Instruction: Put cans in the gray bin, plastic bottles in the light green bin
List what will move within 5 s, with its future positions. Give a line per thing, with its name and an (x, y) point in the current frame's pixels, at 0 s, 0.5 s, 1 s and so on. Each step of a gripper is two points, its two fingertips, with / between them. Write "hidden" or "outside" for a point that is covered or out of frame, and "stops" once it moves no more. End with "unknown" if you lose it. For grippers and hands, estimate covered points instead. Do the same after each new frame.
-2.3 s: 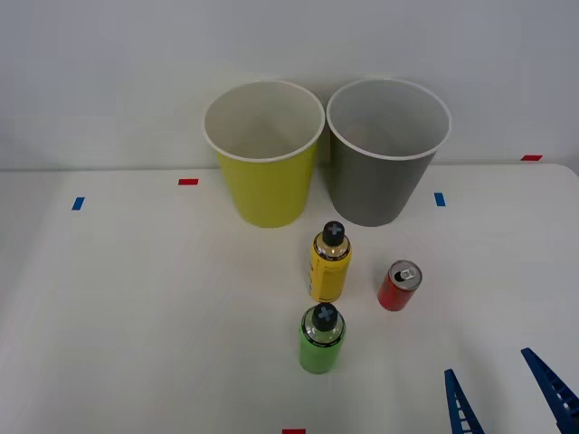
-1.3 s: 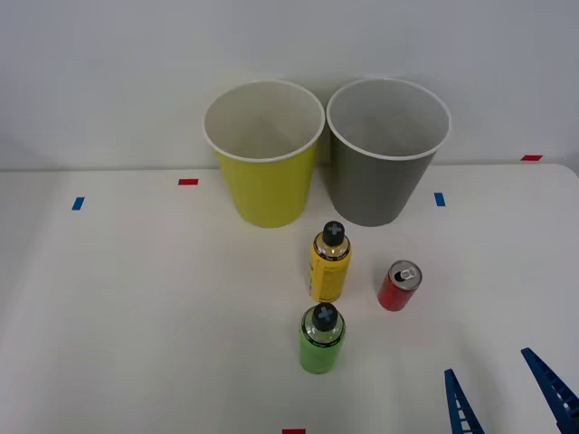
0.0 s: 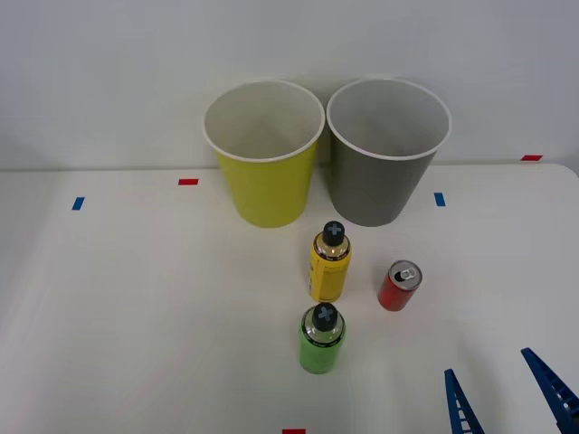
robot's right gripper: (453, 377)/(524, 358) (455, 374)/(523, 358) (447, 376)/(510, 350) (453, 362)/(515, 342) (432, 339)/(489, 317) (398, 299)/(451, 286) (376, 282)/(426, 268) (368, 277)/(418, 260) (366, 274)/(416, 259) (366, 271)/(416, 255) (368, 269)/(418, 253)

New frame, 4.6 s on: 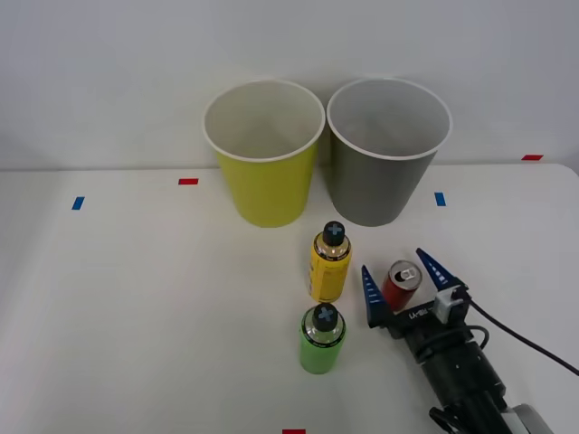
red soda can: (400, 286) (403, 283) (406, 280) (409, 278) (426, 266) (463, 238) (477, 182) (458, 84) (407, 45) (394, 50) (397, 53)
robot's right gripper: (367, 270)/(417, 255) (369, 268)/(419, 253) (379, 267)/(413, 256) (397, 264)/(407, 260) (404, 269)/(414, 266) (443, 242)/(454, 239) (477, 153)/(486, 153) (451, 58)/(460, 62) (399, 26)/(409, 29) (384, 34)/(394, 35) (389, 37)/(399, 37)

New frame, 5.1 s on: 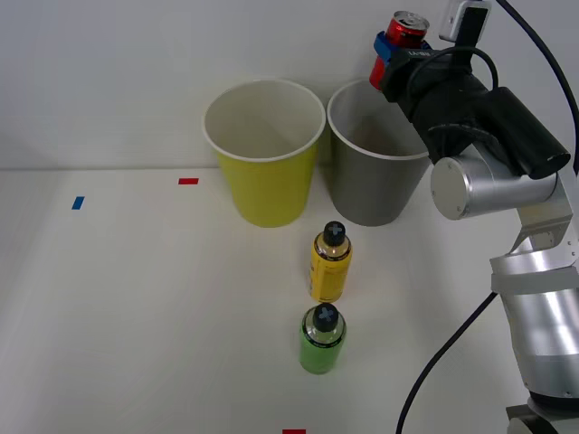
red soda can: (398, 53) (381, 89) hidden hidden hidden hidden hidden hidden hidden hidden hidden
robot's right gripper: (390, 37)/(400, 37) (368, 36)/(419, 39) (364, 36)/(422, 40) (364, 36)/(423, 39) (386, 32)/(445, 36) (434, 84)/(497, 85) (464, 173)/(538, 168) (475, 262)/(550, 257) (476, 320)/(544, 312) (469, 370)/(522, 364) (472, 376)/(524, 366)

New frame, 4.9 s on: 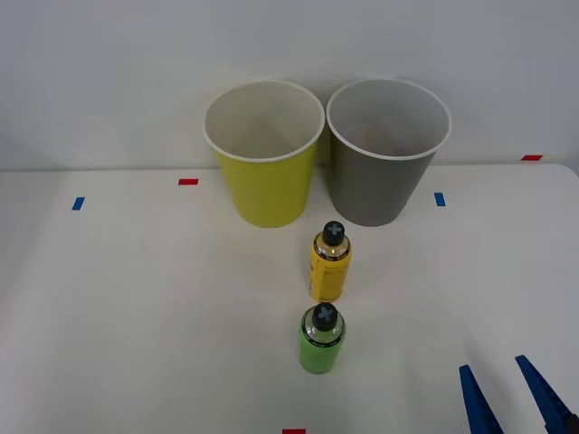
robot's right gripper: (470, 374)/(521, 365) (466, 382)/(528, 364) (468, 383)/(533, 365) (472, 389)/(535, 371) (463, 394)/(528, 372) (463, 398)/(531, 374) (465, 401)/(533, 377) (464, 403)/(534, 378) (462, 406)/(535, 379) (467, 406)/(541, 380) (467, 406)/(541, 380)

